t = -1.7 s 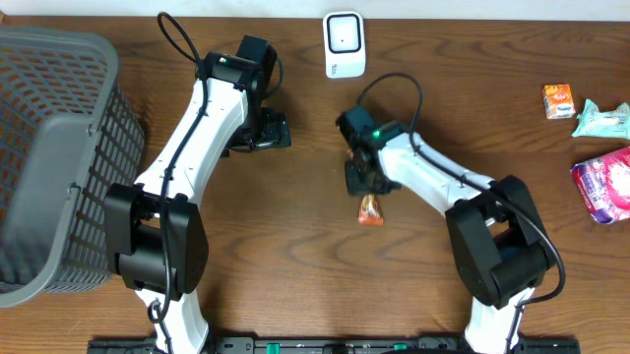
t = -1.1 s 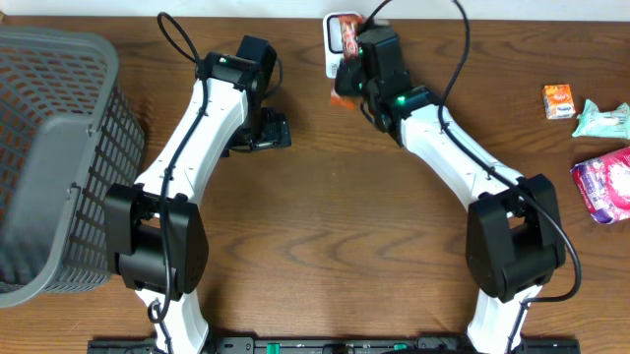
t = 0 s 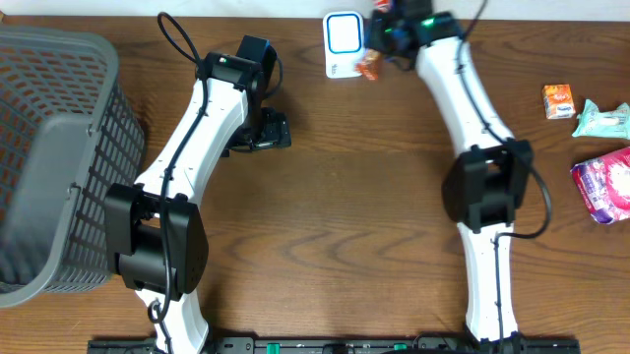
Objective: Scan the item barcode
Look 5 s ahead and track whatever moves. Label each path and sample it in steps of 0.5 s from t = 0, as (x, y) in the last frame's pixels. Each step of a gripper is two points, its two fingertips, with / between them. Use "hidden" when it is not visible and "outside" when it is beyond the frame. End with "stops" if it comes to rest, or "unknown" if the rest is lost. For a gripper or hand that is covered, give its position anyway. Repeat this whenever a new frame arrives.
red-orange candy bar: (377, 38) (537, 82) (556, 110) (567, 127) stops
robot's right gripper: (386, 36)/(386, 36) (544, 86)/(544, 86) (576, 99)/(608, 113) (570, 83)/(617, 108) (559, 65)/(617, 90) (506, 174)/(570, 183) (481, 266)/(543, 268) (481, 271)/(542, 272) (486, 269)/(549, 273) (480, 246)/(545, 238) (446, 239)/(503, 219)

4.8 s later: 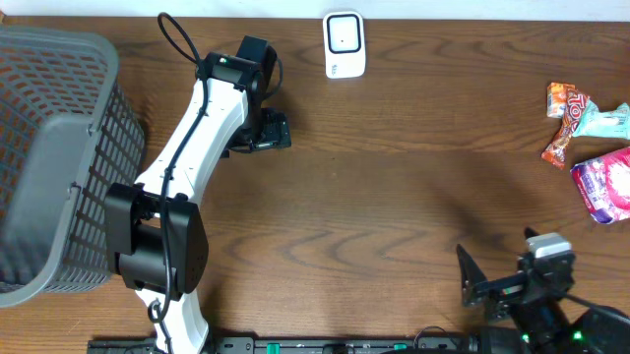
robot's right gripper: (460, 243)/(520, 227) (439, 226)/(494, 203) (434, 212)/(488, 190) (431, 212)/(483, 193) (435, 211)/(487, 194) (455, 202)/(509, 198) stops

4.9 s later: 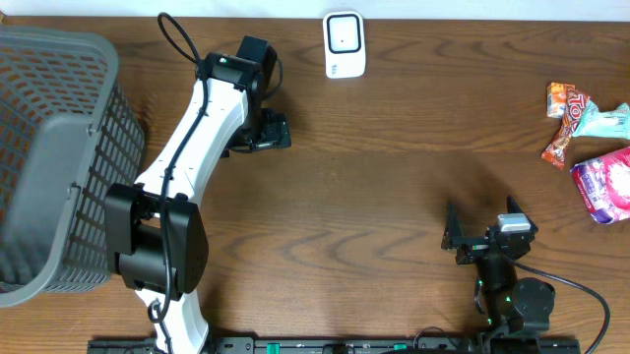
robot's left gripper: (229, 154)/(276, 146) (229, 154)/(276, 146) (226, 147)/(275, 139) (245, 146)/(293, 144) (217, 192)/(267, 191) (191, 209)/(240, 205) (182, 202)/(230, 200) (173, 197)/(221, 195) (176, 202)/(225, 202) (170, 201)/(222, 202) (170, 201)/(222, 203)

